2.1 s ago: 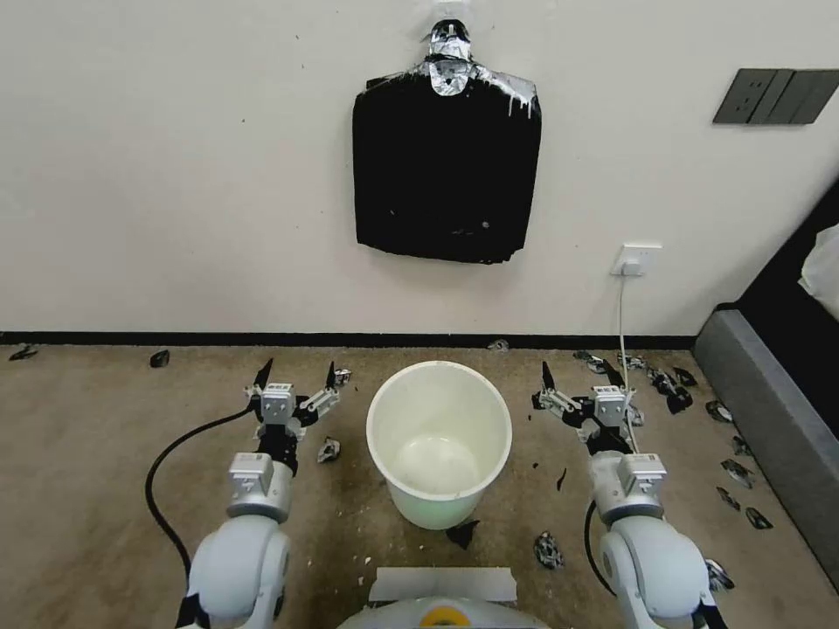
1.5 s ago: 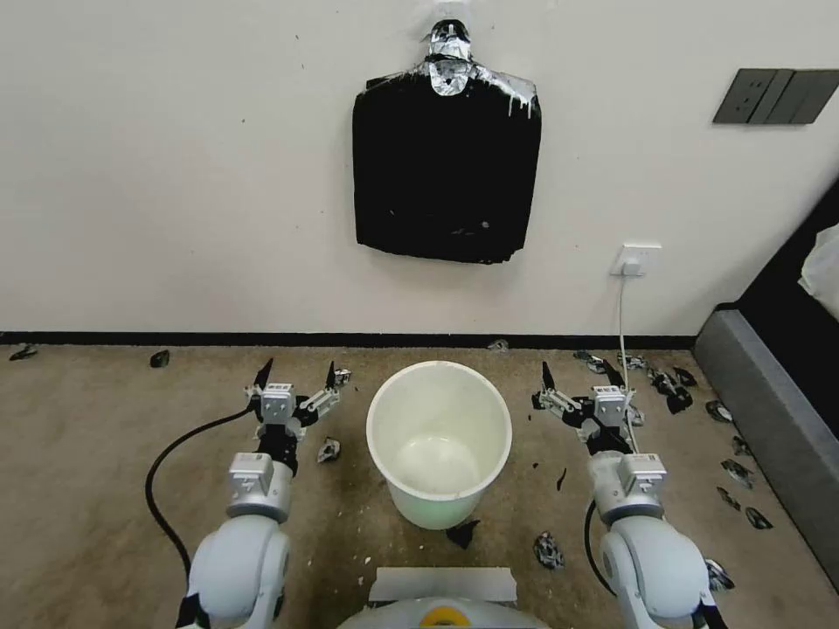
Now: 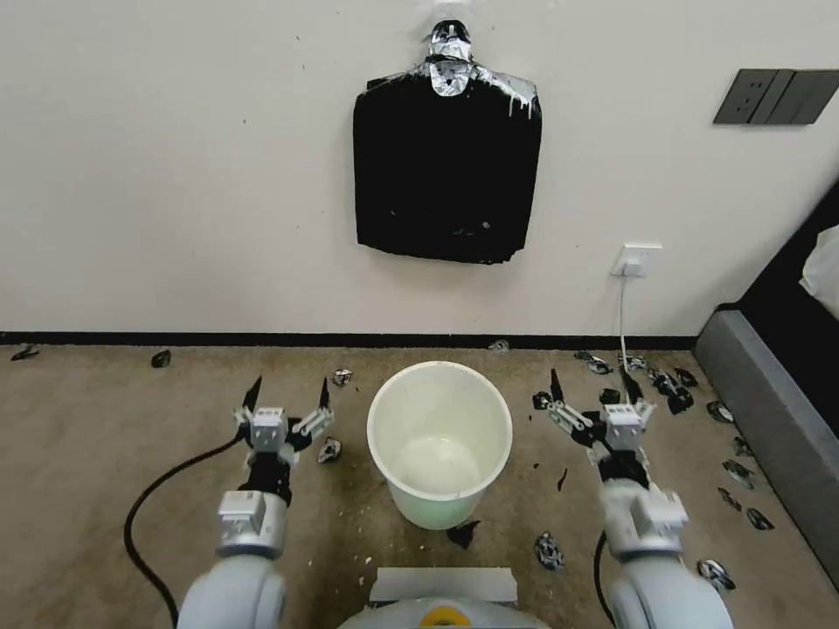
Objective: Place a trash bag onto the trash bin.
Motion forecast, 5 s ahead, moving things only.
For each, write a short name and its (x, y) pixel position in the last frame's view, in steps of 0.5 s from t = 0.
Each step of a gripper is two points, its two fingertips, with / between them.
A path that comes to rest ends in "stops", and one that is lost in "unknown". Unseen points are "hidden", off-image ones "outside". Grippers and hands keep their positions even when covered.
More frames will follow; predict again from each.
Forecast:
robot's left gripper: (263, 380)/(326, 380) (232, 414)/(308, 411) (207, 386)/(294, 382) (229, 396)/(309, 397) (212, 397)/(295, 396) (189, 395)/(276, 392) (196, 398)/(281, 396) (201, 400)/(286, 399) (197, 403)/(282, 401) (198, 397)/(284, 394) (197, 373)/(286, 371)
robot's right gripper: (619, 370)/(553, 372) (637, 381)/(559, 380) (624, 369)/(552, 369) (525, 249)/(485, 240) (468, 129)/(457, 84) (443, 94)/(436, 43) (442, 74)/(439, 52) (447, 60)/(447, 60) (427, 117)/(427, 117) (407, 208)/(407, 208) (395, 265)/(395, 265)

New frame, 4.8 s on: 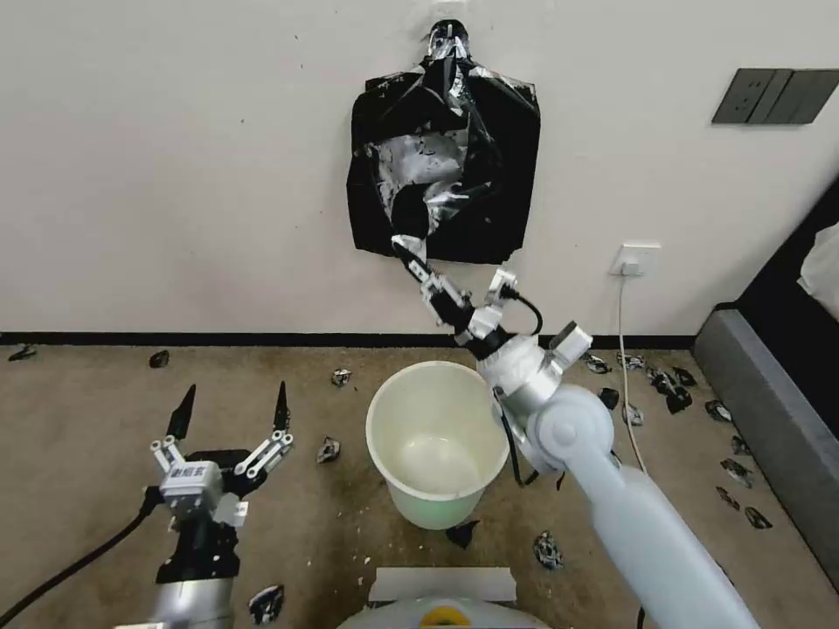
robot's left gripper: (196, 390)/(283, 387) (191, 344)/(284, 348) (187, 294)/(278, 313) (282, 171)/(352, 207) (336, 176)/(395, 213) (375, 184)/(420, 213) (391, 183)/(406, 191) (386, 174)/(386, 174) (382, 159)/(382, 159) (383, 167)/(383, 167) (380, 168)/(380, 168)
robot's right gripper: (398, 250)/(398, 250) (382, 290)/(382, 290) (359, 309)/(359, 309) (365, 298)/(365, 298) (366, 297)/(366, 297) (370, 296)/(370, 296) (370, 293)/(370, 294) (388, 277)/(385, 278) (489, 254)/(455, 267) (473, 194)/(416, 233) (444, 184)/(397, 230)

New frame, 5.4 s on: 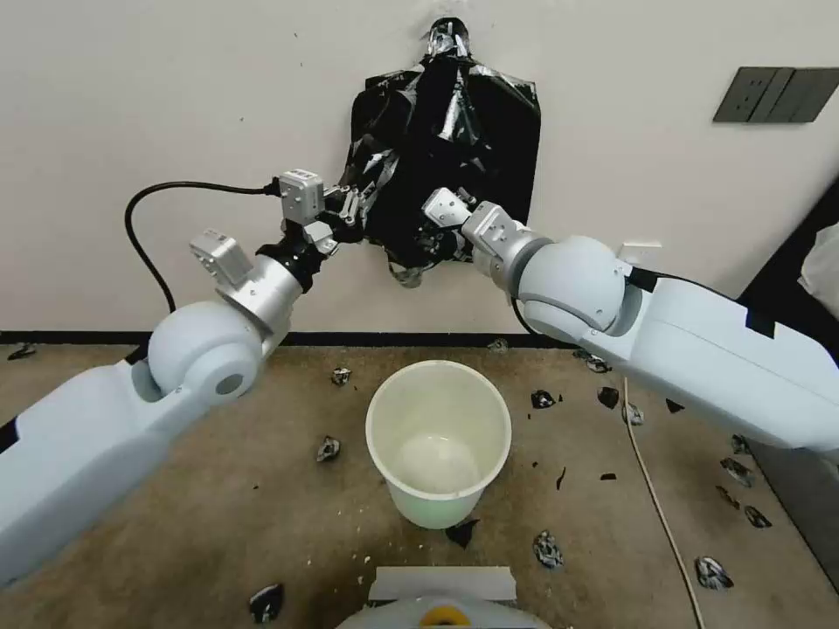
black plastic trash bag: (434, 168) (433, 168) (422, 206) (409, 253) (409, 313) (427, 349) (436, 376) (437, 407) (439, 434) (439, 446) (437, 449)
robot's left gripper: (381, 171)/(381, 171) (374, 171)/(375, 171) (346, 189)/(346, 189) (331, 222)/(331, 222) (339, 236)/(339, 237) (377, 277)/(377, 277) (373, 341)/(373, 341) (369, 417)/(370, 417) (360, 452)/(361, 452) (363, 483)/(363, 483) (352, 468)/(352, 468)
robot's right gripper: (435, 193)/(411, 223) (447, 210)/(445, 212) (446, 189)/(446, 189) (434, 256)/(434, 256) (467, 281)/(466, 281) (493, 313)/(492, 313) (504, 362)/(504, 362) (510, 413)/(510, 413) (503, 445)/(503, 445) (505, 483)/(505, 483) (503, 478)/(503, 478)

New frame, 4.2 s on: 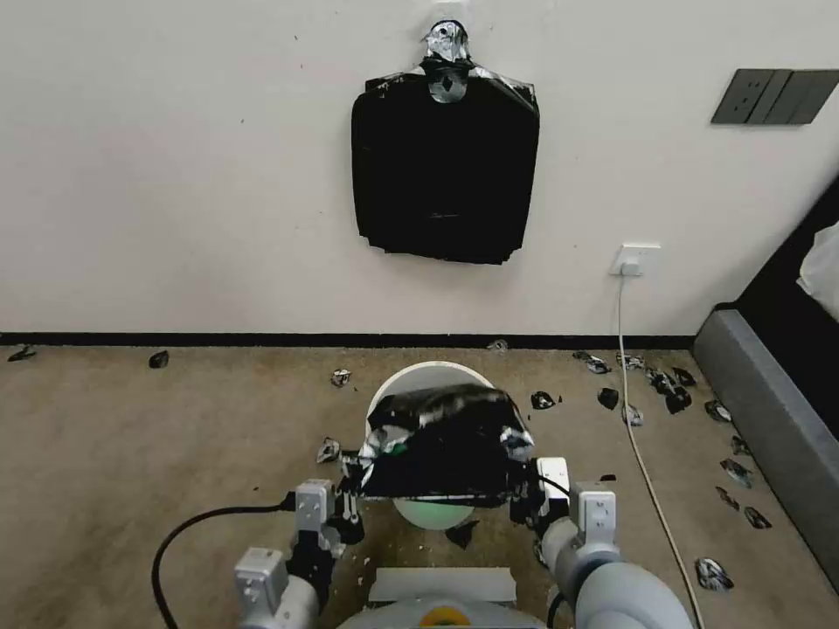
robot's left gripper: (361, 469)/(361, 469) (359, 479)/(360, 479) (348, 462)/(348, 462) (341, 464)/(356, 464) (313, 474)/(361, 476) (273, 468)/(335, 474) (229, 457)/(299, 461) (222, 425)/(292, 429) (217, 423)/(289, 431) stops
robot's right gripper: (516, 471)/(516, 471) (502, 480)/(502, 480) (504, 475)/(504, 475) (507, 472)/(491, 472) (535, 487)/(488, 483) (567, 491)/(507, 492) (579, 399)/(522, 423) (522, 334)/(489, 354) (480, 356)/(452, 379) (461, 370)/(445, 385) (449, 379)/(447, 381)

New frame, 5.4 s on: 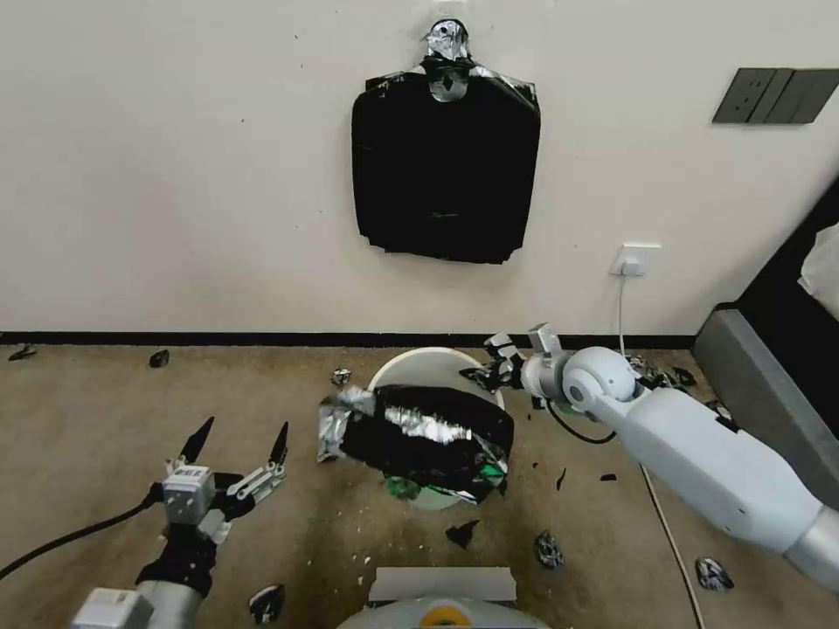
black plastic trash bag: (421, 439) (429, 419) (429, 423) (428, 427) (426, 426) (425, 422) stops
pale green trash bin: (435, 427) (448, 409) (451, 417) stops
robot's left gripper: (214, 425)/(286, 429) (223, 421)/(294, 425) (216, 417)/(287, 419) (222, 415)/(292, 417) (224, 417)/(294, 418) (222, 420)/(291, 421) (219, 420)/(289, 420) (225, 417)/(294, 418) (252, 412)/(318, 416) (325, 411)/(383, 412) (354, 399)/(406, 396)
robot's right gripper: (464, 371)/(462, 372) (492, 365)/(489, 365) (512, 379)/(509, 378) (511, 410)/(508, 409) (525, 410)/(506, 404) (521, 347)/(470, 364) (440, 380)/(396, 428) (450, 379)/(423, 413) (444, 380)/(439, 386) (428, 376)/(428, 376) (439, 371)/(439, 371)

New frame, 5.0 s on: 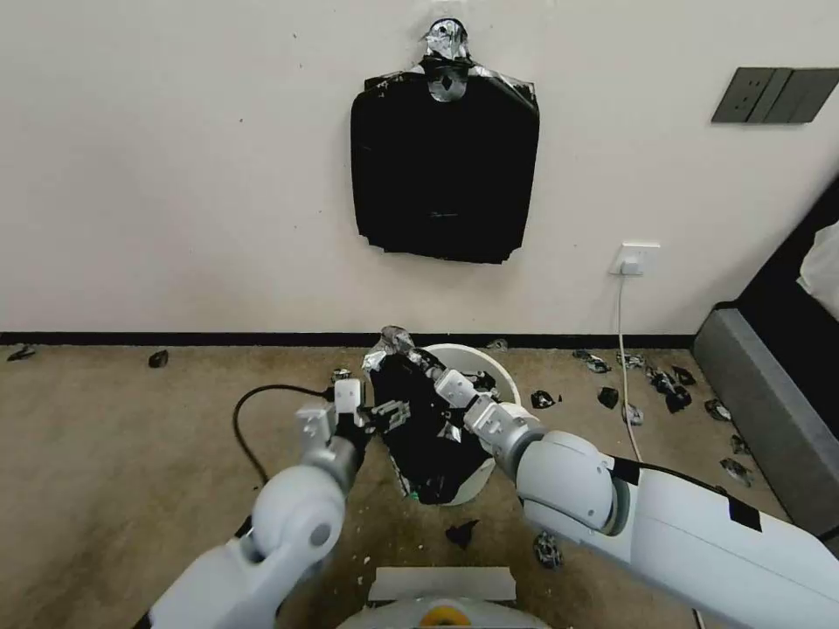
black plastic trash bag: (427, 417) (429, 415) (430, 415) (431, 414) (429, 397) (423, 358) (417, 331) (391, 340) (380, 348) (370, 357) (365, 365)
pale green trash bin: (448, 423) (448, 423) (448, 425) (448, 426) (446, 411) (441, 390) (419, 376) (387, 354) (373, 362) (358, 370) (349, 378)
robot's left gripper: (354, 399)/(406, 396) (370, 409)/(420, 403) (381, 416)/(411, 413) (391, 416)/(393, 415) (390, 410)/(392, 409) (376, 365)/(377, 365) (350, 334)/(352, 334) (316, 328)/(318, 327) (299, 350)/(301, 349) (286, 354)/(288, 354) (290, 364)/(292, 363)
robot's right gripper: (439, 371)/(439, 371) (446, 370)/(445, 370) (450, 368)/(450, 369) (452, 370)/(452, 370) (455, 359)/(455, 359) (483, 289)/(483, 289) (499, 314)/(499, 315) (462, 368)/(462, 368) (487, 337)/(465, 351) (517, 328)/(464, 351) (493, 350)/(446, 342)

